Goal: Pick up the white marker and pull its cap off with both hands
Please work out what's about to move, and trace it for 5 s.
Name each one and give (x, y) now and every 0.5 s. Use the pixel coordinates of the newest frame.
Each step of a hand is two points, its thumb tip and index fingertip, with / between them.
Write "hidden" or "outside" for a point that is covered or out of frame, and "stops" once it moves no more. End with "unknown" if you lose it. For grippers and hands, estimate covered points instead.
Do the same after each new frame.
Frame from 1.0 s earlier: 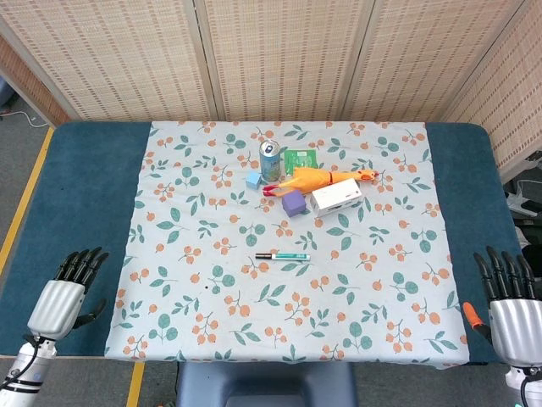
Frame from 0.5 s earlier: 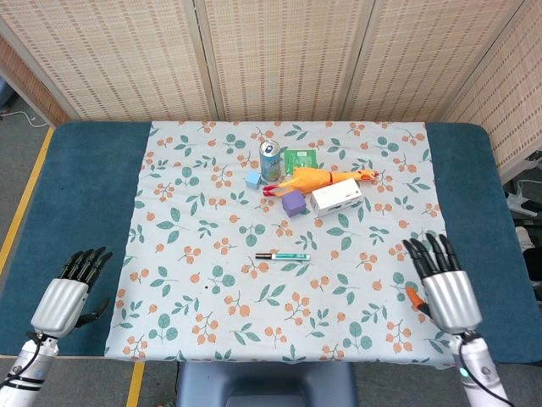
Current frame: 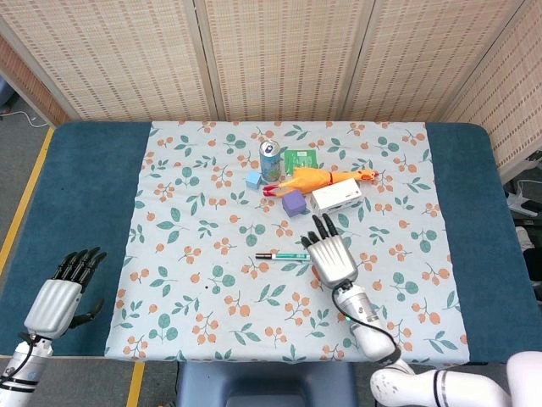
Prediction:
white and green marker: (285, 256) (285, 256) (286, 257) (287, 260) (285, 262) (274, 257) (263, 243) (259, 239) (249, 243) stops
black marker cap: (263, 256) (263, 256) (264, 257) (266, 261) (263, 262) (252, 256) (241, 239) (238, 233) (230, 237) stops
left robot hand: (103, 299)/(107, 253) (102, 298)/(104, 252) (101, 297)/(104, 252) (100, 297)/(103, 251) (99, 296)/(102, 251) (118, 282)/(120, 238) (170, 263)/(177, 232) (222, 258)/(227, 228) (228, 247)/(232, 225) (233, 247)/(236, 231) (234, 245)/(236, 231)
right robot hand: (313, 266)/(302, 238) (288, 261)/(280, 237) (289, 262)/(282, 239) (290, 265)/(284, 243) (287, 267)/(282, 246) (280, 261)/(278, 252) (266, 247)/(265, 238) (259, 244)/(260, 235) (250, 249)/(251, 239) stops

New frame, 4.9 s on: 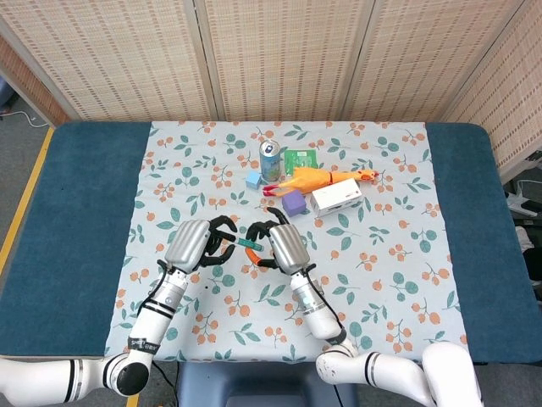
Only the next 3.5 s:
white and green marker: (246, 243) (245, 244) (244, 245) (260, 239) (285, 240) (300, 245) (304, 249) (304, 249)
black marker cap: (227, 237) (226, 236) (227, 235) (213, 228) (202, 245) (206, 264) (207, 273) (207, 273)
left robot hand: (234, 246)/(236, 231) (234, 244)/(236, 234) (234, 242)/(236, 235) (221, 236)/(223, 230) (207, 253)/(210, 247) (210, 269)/(214, 255) (194, 272)/(200, 231) (117, 288)/(116, 245)
right robot hand: (246, 248)/(247, 240) (246, 250)/(247, 241) (246, 251)/(247, 241) (261, 244)/(262, 235) (289, 245)/(289, 235) (307, 254)/(301, 234) (337, 263)/(327, 222) (441, 274)/(445, 228)

